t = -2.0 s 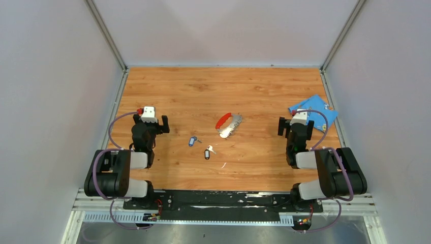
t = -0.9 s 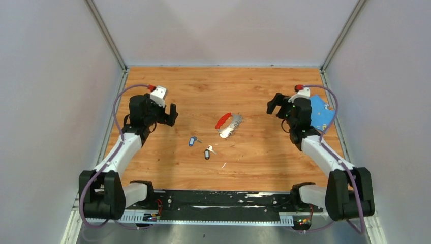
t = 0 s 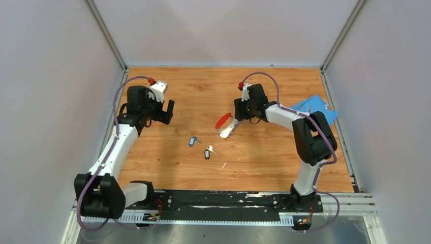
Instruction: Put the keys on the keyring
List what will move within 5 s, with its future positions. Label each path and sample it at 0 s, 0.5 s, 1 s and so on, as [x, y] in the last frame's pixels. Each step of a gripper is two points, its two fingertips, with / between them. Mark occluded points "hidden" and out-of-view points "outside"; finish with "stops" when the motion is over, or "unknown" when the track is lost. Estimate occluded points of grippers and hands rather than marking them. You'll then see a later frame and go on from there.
metal keyring with red handle: [229, 125] [229, 125] [229, 125] [223, 125] [210, 129] [201, 134] [198, 154] [196, 163] [191, 156] [190, 156] [193, 161]
robot's left gripper: [154, 107]/[172, 114] [155, 110]/[172, 118] [157, 113]/[173, 121] [161, 114]/[175, 124] [171, 109]/[181, 126] [184, 123]/[188, 139] [190, 133]/[191, 150] [190, 138]/[191, 149] [191, 143]/[191, 147] stops
robot's right gripper: [236, 117]/[244, 114] [237, 117]/[241, 116] [239, 115]/[240, 114] [238, 114]/[238, 114] [209, 111]/[209, 111] [199, 131]/[199, 131] [195, 142]/[195, 142] [191, 144]/[191, 144] stops

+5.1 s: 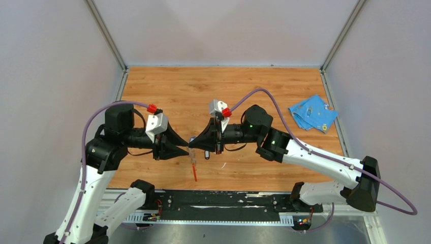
metal keyring with red handle: [193, 162] [192, 162] [191, 163] [190, 166] [189, 162] [185, 166] [186, 166] [191, 165] [190, 164] [190, 164] [193, 162]
robot's left gripper: [190, 145]/[189, 152] [189, 149]/[189, 150] [189, 149]/[189, 151] [188, 152]/[188, 152] [185, 150]/[185, 150] [180, 155]/[180, 155] [183, 159]/[183, 159] [187, 154]/[187, 154] [187, 151]/[187, 151] [187, 151]/[187, 151] [186, 147]/[186, 154]
robot's right gripper: [188, 145]/[188, 145] [188, 147]/[188, 147] [187, 148]/[187, 148] [186, 150]/[186, 150] [196, 156]/[196, 139] [202, 153]/[201, 137] [199, 154]/[197, 143] [197, 153]/[196, 143] [190, 154]/[189, 146] [187, 150]/[187, 150] [191, 149]/[191, 149]

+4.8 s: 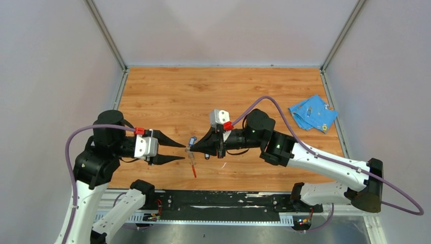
robot's left gripper: [186, 147]/[186, 156] [188, 145]/[188, 151] [189, 146]/[189, 152] [191, 144]/[191, 148] [190, 147]/[190, 148] [190, 150]/[190, 150] [190, 151]/[190, 151] [190, 150]/[190, 150] [187, 144]/[187, 144] [185, 149]/[185, 149] [184, 151]/[184, 151]
robot's right gripper: [190, 149]/[190, 149] [191, 149]/[191, 149] [191, 146]/[191, 146] [190, 146]/[190, 146] [189, 147]/[189, 147] [188, 149]/[188, 149] [198, 149]/[201, 134] [218, 146]/[227, 134] [208, 146]/[215, 139] [202, 147]/[211, 142] [205, 150]/[211, 148]

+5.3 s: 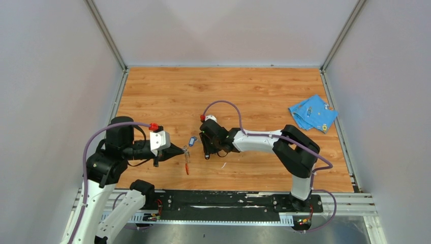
robot's right gripper: [205, 151]/[210, 149] [204, 150]/[209, 148] [203, 149]/[208, 147] [205, 149]/[208, 147] [204, 149]/[207, 147] [206, 147]/[206, 147] [212, 147]/[212, 147] [213, 147]/[219, 139] [209, 142]/[211, 136] [208, 148]/[210, 143] [206, 150]/[207, 147]

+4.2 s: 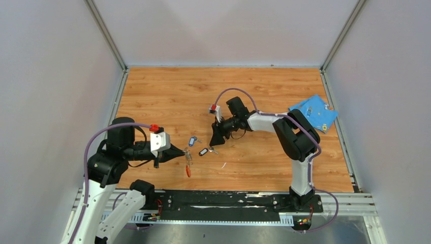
robot's right gripper: [210, 145]/[212, 140] [207, 148]/[209, 143] [207, 150]/[208, 148] [210, 150]/[210, 150] [212, 149]/[212, 149] [211, 145]/[212, 144] [210, 146]/[217, 136] [216, 150]/[221, 144] [213, 147]/[216, 142] [214, 149]/[216, 145] [214, 147]/[215, 146]

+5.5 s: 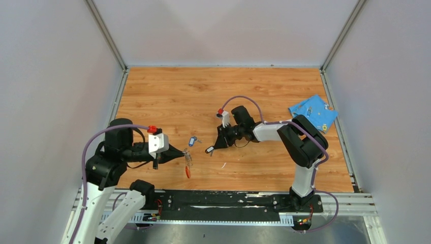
key with black tag: [210, 150] [210, 150] [210, 149] [210, 149] [218, 148] [214, 164] [195, 162] [192, 158] [187, 154] stops
robot's right gripper: [214, 147]/[215, 147] [214, 147]/[217, 144] [215, 147]/[217, 145] [215, 146]/[215, 146] [215, 145]/[215, 145] [214, 160]/[214, 160] [197, 159]/[197, 159] [188, 155]/[188, 155] [185, 151]/[185, 151] [183, 150]/[183, 150] [183, 147]/[183, 147]

